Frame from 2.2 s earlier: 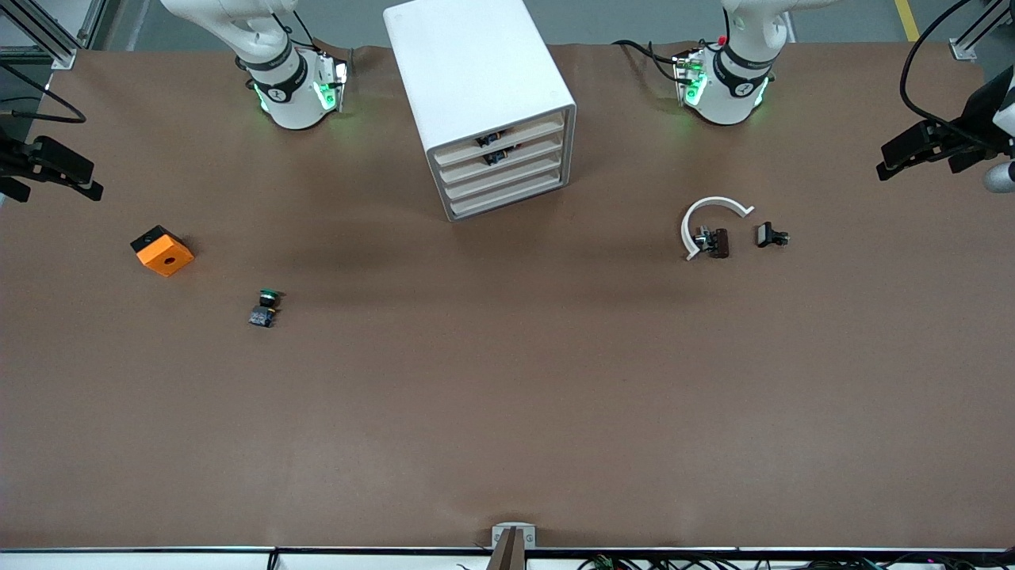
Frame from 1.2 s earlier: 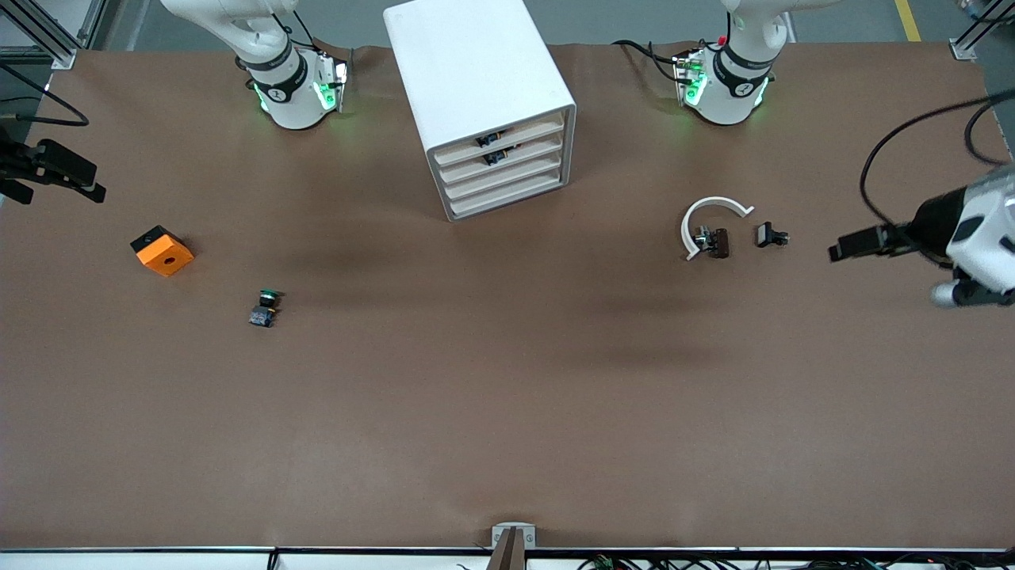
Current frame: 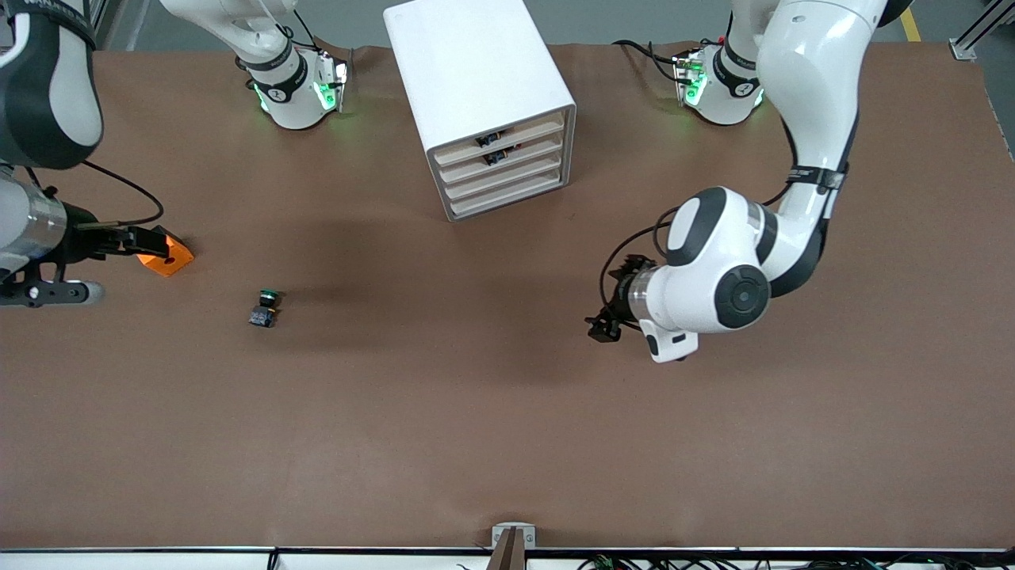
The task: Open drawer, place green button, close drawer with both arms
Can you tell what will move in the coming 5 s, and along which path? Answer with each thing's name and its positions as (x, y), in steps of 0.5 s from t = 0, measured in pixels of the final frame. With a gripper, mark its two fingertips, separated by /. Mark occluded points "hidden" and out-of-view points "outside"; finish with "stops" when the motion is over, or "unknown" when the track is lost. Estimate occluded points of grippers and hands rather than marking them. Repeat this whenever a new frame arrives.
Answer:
green push button: (265, 309) (265, 309) (265, 309) (265, 309) (265, 309) (265, 309) (265, 309) (265, 309) (265, 309) (262, 301) (281, 288)
robot's left gripper: (591, 321)/(612, 278) (553, 292)/(555, 247) (542, 240)/(543, 202) (529, 211)/(540, 177) (525, 208)/(534, 177) (517, 200)/(524, 174) (509, 193)/(512, 174) (508, 188)/(508, 173) (506, 180)/(505, 170) (507, 179)/(507, 174) (521, 206)/(520, 202)
robot's right gripper: (104, 253)/(163, 251) (143, 280)/(194, 280) (179, 287)/(225, 289) (202, 292)/(245, 298) (221, 302)/(262, 306) (229, 307)/(269, 311) (234, 313)/(273, 318) (242, 315)/(276, 318) (251, 316)/(269, 318) (251, 310)/(269, 312) (253, 297)/(271, 300)

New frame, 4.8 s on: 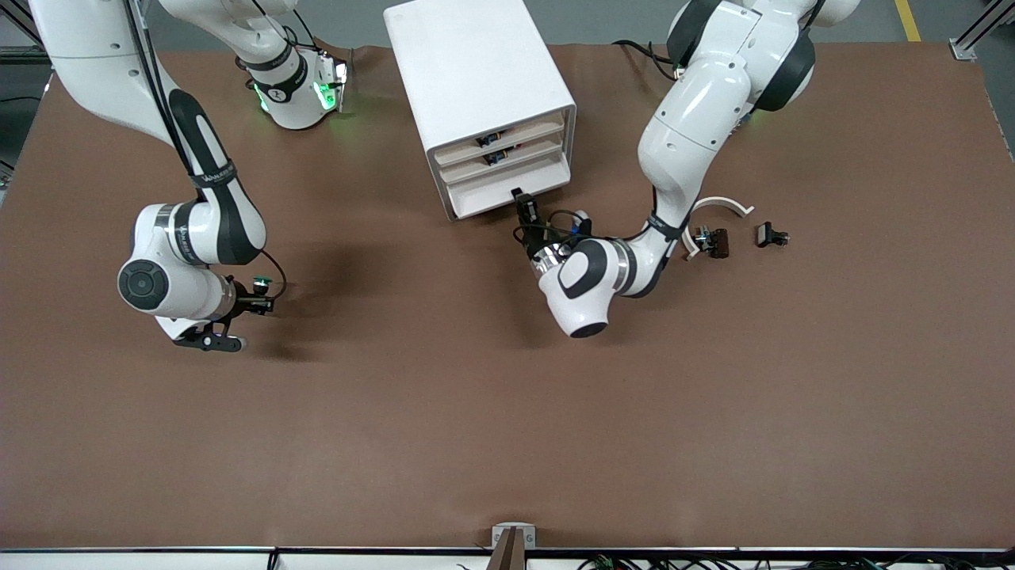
green push button: (260, 296) (320, 272) (380, 248) (446, 230) (498, 231) (515, 231) (519, 229) (523, 226) (525, 224) (521, 218) (516, 213)
white drawer: (496, 163) (503, 178) (510, 192) (514, 201) stops
robot's left gripper: (515, 195)/(514, 190) (529, 225)/(528, 220) (539, 244)/(537, 231) (573, 291)/(570, 250) (644, 327)/(660, 277) (753, 305)/(798, 269) (883, 232)/(944, 218) (892, 225)/(955, 211) (877, 219)/(941, 207) (863, 219)/(927, 210) (846, 229)/(909, 223)
robot's right gripper: (248, 303)/(266, 305) (268, 281)/(287, 286) (315, 248)/(333, 258) (432, 200)/(447, 215) (484, 213)/(494, 230) (498, 209)/(508, 225) (504, 208)/(514, 223) (501, 198)/(521, 228) (496, 190)/(520, 227) (429, 179)/(458, 226) (255, 134)/(303, 171)

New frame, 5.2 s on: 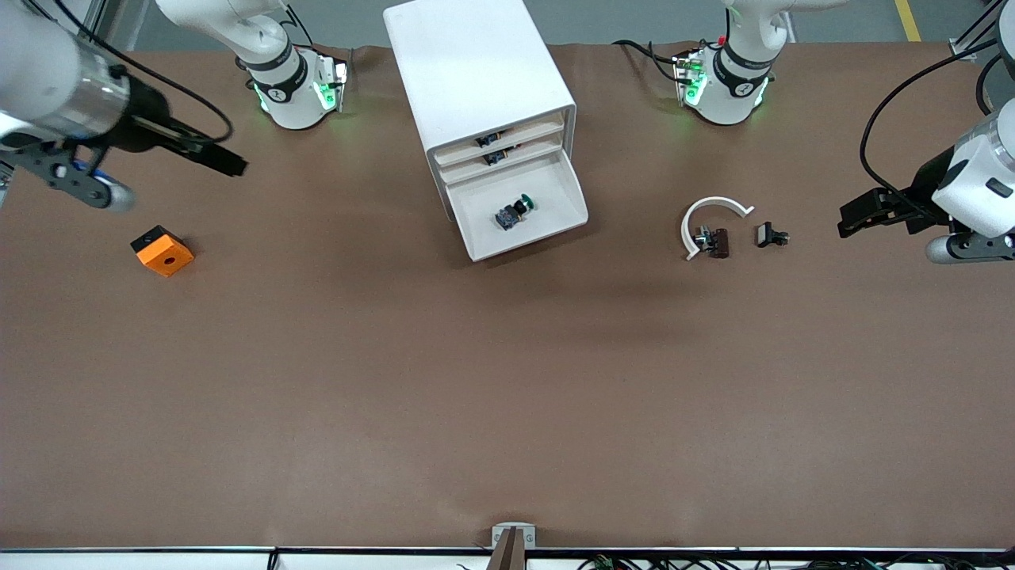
green push button: (514, 211) (514, 211) (514, 211) (514, 211) (514, 211) (514, 211) (514, 211) (514, 211) (514, 210) (512, 206) (504, 190)
white drawer: (514, 201) (514, 201) (514, 201) (514, 201) (514, 201) (514, 201) (514, 201) (514, 201) (514, 201) (512, 196) (504, 181)
robot's left gripper: (843, 232)/(907, 228) (820, 230)/(885, 230) (722, 288)/(778, 289) (610, 303)/(657, 300) (548, 279)/(590, 274) (541, 266)/(581, 260) (540, 253)/(581, 246) (533, 249)/(573, 241) (530, 246)/(571, 239) (529, 245)/(569, 238) (511, 227)/(551, 222)
robot's right gripper: (188, 138)/(242, 167) (121, 165)/(174, 174) (84, 170)/(142, 175) (54, 170)/(115, 177) stops

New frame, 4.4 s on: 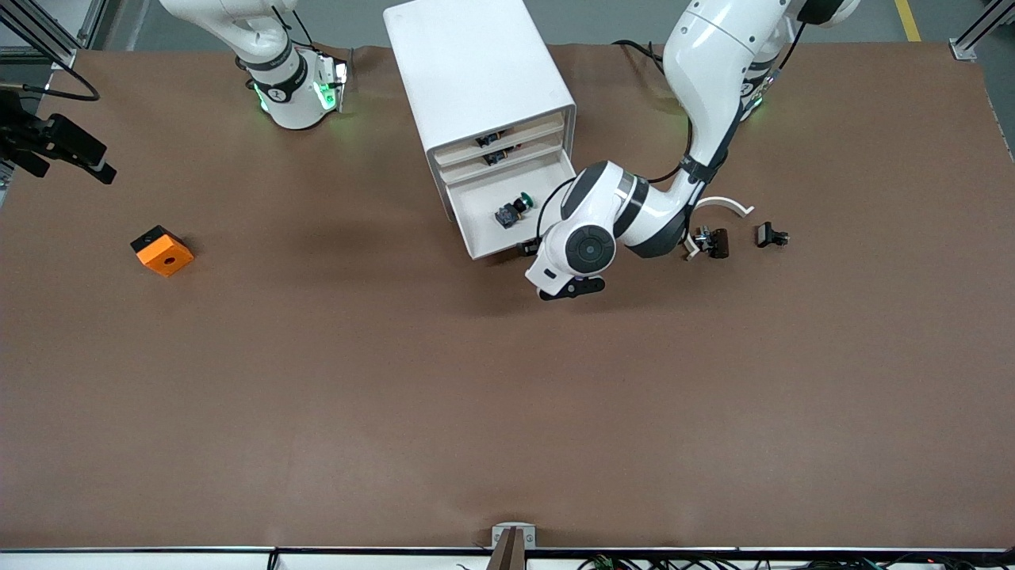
green push button: (514, 209) (506, 194) (501, 183) (498, 177) (495, 171) hidden hidden hidden hidden hidden hidden
white drawer: (514, 199) (506, 184) (501, 174) (498, 167) (494, 161) stops
robot's left gripper: (530, 246)/(570, 239) (514, 232)/(554, 225) (503, 215)/(543, 210) (499, 207)/(538, 202) (492, 199)/(531, 195) (478, 188)/(517, 184) (482, 210)/(522, 205) (591, 288)/(638, 276) (763, 301)/(822, 286) (896, 204)/(974, 199) (925, 177)/(1002, 173)

